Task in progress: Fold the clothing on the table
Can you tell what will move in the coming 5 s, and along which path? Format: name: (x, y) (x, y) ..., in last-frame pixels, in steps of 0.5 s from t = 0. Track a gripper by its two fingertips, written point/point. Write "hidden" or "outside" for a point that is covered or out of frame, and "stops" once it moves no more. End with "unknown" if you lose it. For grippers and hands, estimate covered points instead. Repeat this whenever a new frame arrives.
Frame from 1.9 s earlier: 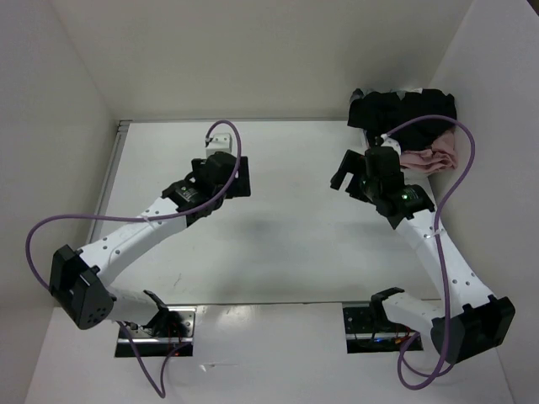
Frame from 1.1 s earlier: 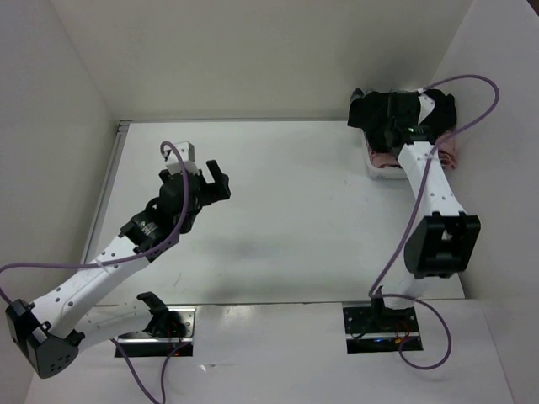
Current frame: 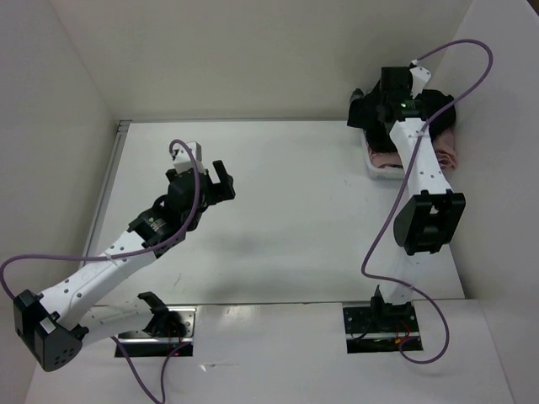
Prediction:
black pleated skirt: (402, 114) (394, 115) (380, 115) (320, 218) (293, 274) (291, 278) (291, 278) (291, 278) (292, 276) (285, 180) (290, 159)
robot's left gripper: (202, 182)/(231, 177) (202, 182)/(231, 177) (201, 181)/(230, 176) (204, 186)/(233, 182) (218, 195)/(244, 193) (240, 241)/(263, 243) (250, 261)/(250, 261) (254, 266)/(254, 266) (255, 260)/(255, 260) (240, 139)/(240, 139) (226, 147)/(226, 147)
robot's right gripper: (376, 107)/(398, 121) (383, 140)/(393, 145) (378, 109)/(378, 109) (362, 131)/(388, 136) (321, 178)/(345, 186) (295, 219)/(318, 223) (294, 214)/(317, 217) (296, 220)/(314, 221) (303, 221)/(303, 221) (335, 123)/(335, 123) (332, 134)/(332, 134)

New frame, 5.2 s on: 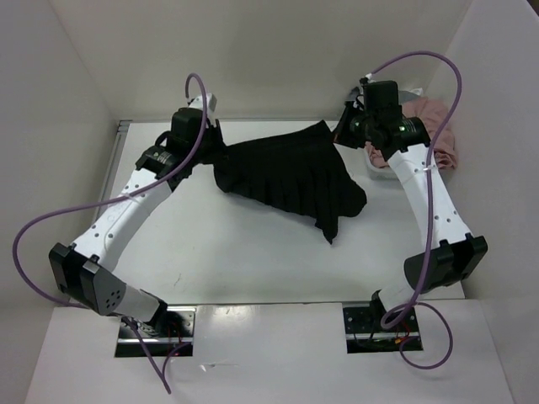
black pleated skirt: (295, 174) (297, 203) (295, 214) (296, 218) stops
robot's left gripper: (227, 149)/(227, 149) (202, 214)/(229, 211) (220, 235)/(245, 235) (239, 258)/(258, 263) (236, 254)/(260, 262) (252, 253)/(253, 253) (250, 244)/(268, 251) (260, 249)/(272, 255) (262, 247)/(275, 256) (261, 248)/(267, 252) (261, 240)/(261, 240)
robot's right gripper: (331, 138)/(331, 138) (339, 219)/(339, 219) (321, 246)/(340, 252) (303, 241)/(322, 247) (309, 233)/(327, 241) (316, 224)/(334, 233) (316, 225)/(334, 233) (317, 223)/(335, 231) stops

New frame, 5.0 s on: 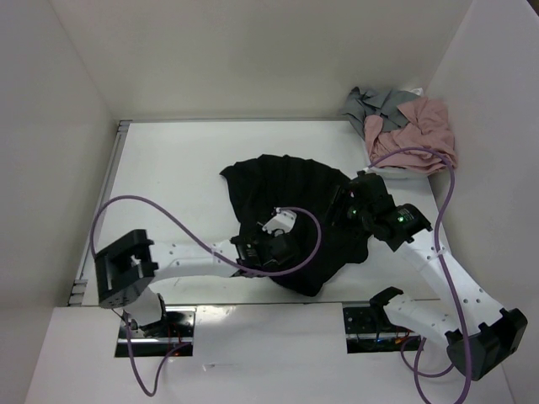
black pleated skirt: (296, 219) (297, 218) (294, 219) (290, 222) (287, 224) (277, 224) (257, 218) (249, 214) stops
robot's left gripper: (261, 240)/(261, 240) (268, 232)/(268, 232) (249, 238)/(249, 238) (241, 213)/(241, 213) (245, 210)/(245, 210) (235, 203)/(235, 203) (202, 171)/(202, 171) (202, 173)/(202, 173) stops
robot's right gripper: (318, 220)/(336, 228) (299, 252)/(318, 257) (285, 264)/(305, 269) (301, 265)/(320, 274) (291, 264)/(307, 274) (286, 265)/(300, 273) (279, 258)/(294, 264) (274, 241)/(290, 247) (279, 224)/(294, 231) (278, 234)/(292, 241) (284, 228)/(293, 233)

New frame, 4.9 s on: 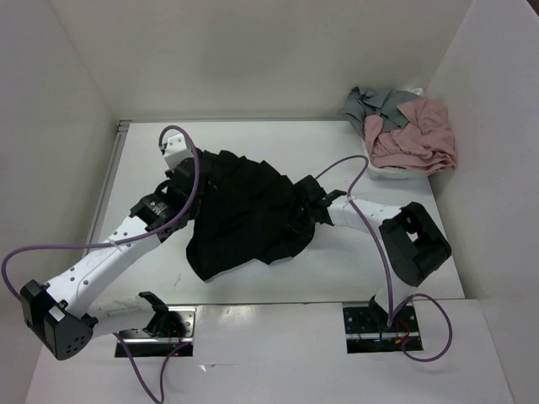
black pleated skirt: (246, 213) (245, 213) (244, 207) (251, 198) (251, 198) (252, 198) (253, 197) (258, 194) (269, 184) (281, 174) (282, 171)
robot's left gripper: (202, 175)/(202, 175) (204, 177)/(204, 177) (203, 184)/(233, 181) (246, 217)/(272, 229) (268, 230)/(293, 242) (265, 244)/(286, 253) (275, 247)/(283, 250) (280, 249)/(280, 249) (287, 232)/(287, 232) (243, 153)/(243, 153) (214, 135)/(214, 135)
robot's right gripper: (282, 231)/(291, 235) (290, 227)/(290, 227) (296, 202)/(296, 202) (308, 181)/(308, 181) (313, 177)/(313, 177) (317, 177)/(317, 177) (318, 177)/(318, 177) (318, 177)/(318, 177) (318, 178)/(318, 178) (339, 131)/(339, 131) (371, 116)/(371, 116)

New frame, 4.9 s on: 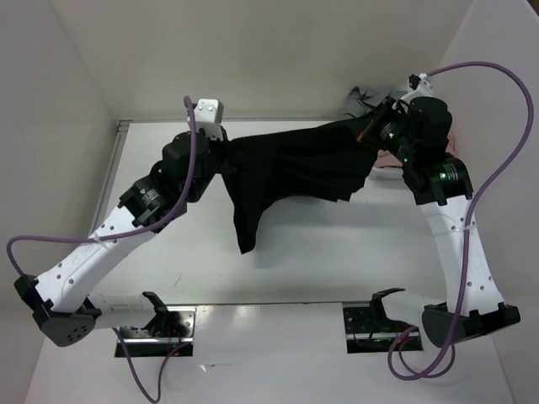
black pleated skirt: (291, 170) (252, 176) (231, 189) (239, 201) (236, 201) (241, 216) (241, 216) (241, 216) (241, 216) (242, 209) (269, 203)
robot's left gripper: (231, 142)/(231, 142) (204, 119)/(204, 119) (237, 154)/(237, 154) (230, 170)/(230, 170) (257, 204)/(257, 204) (276, 227)/(301, 235) (220, 188)/(246, 183) (204, 184)/(228, 177) (201, 181)/(223, 174) (206, 191)/(227, 185) (214, 194)/(235, 187)
robot's right gripper: (353, 121)/(353, 121) (381, 103)/(381, 103) (326, 159)/(338, 165) (325, 160)/(337, 166) (324, 162)/(336, 168) (307, 182)/(319, 188) (267, 244)/(280, 249) (262, 252)/(275, 256) (263, 256)/(274, 260) (277, 240)/(277, 240) (314, 214)/(314, 214)

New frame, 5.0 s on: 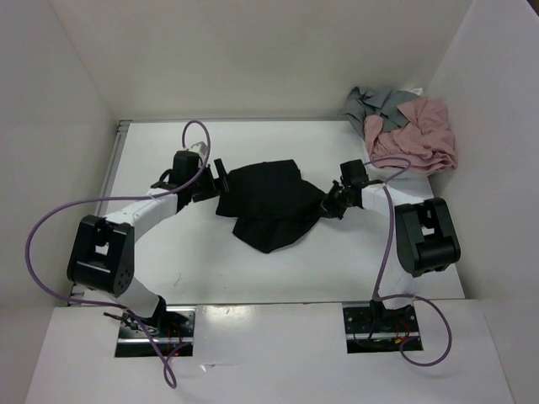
black pleated skirt: (270, 203) (274, 201) (279, 200) (291, 192) (300, 174) (283, 153) (272, 151) (274, 193) (271, 204) (268, 211) (266, 216)
robot's left gripper: (214, 193)/(235, 187) (214, 201)/(227, 196) (233, 202)/(238, 200) (232, 198)/(232, 198) (221, 143)/(221, 143) (209, 114)/(209, 114) (196, 144)/(196, 144) (206, 145)/(206, 145) (198, 101)/(198, 101) (210, 219)/(210, 219) (216, 253)/(225, 247)
robot's right gripper: (314, 214)/(314, 214) (320, 209)/(320, 209) (322, 208)/(322, 208) (323, 205)/(323, 205) (327, 147)/(327, 147) (332, 115)/(332, 115) (354, 143)/(354, 143) (338, 163)/(338, 163) (335, 120)/(335, 120) (310, 243)/(310, 243) (310, 264)/(313, 267)

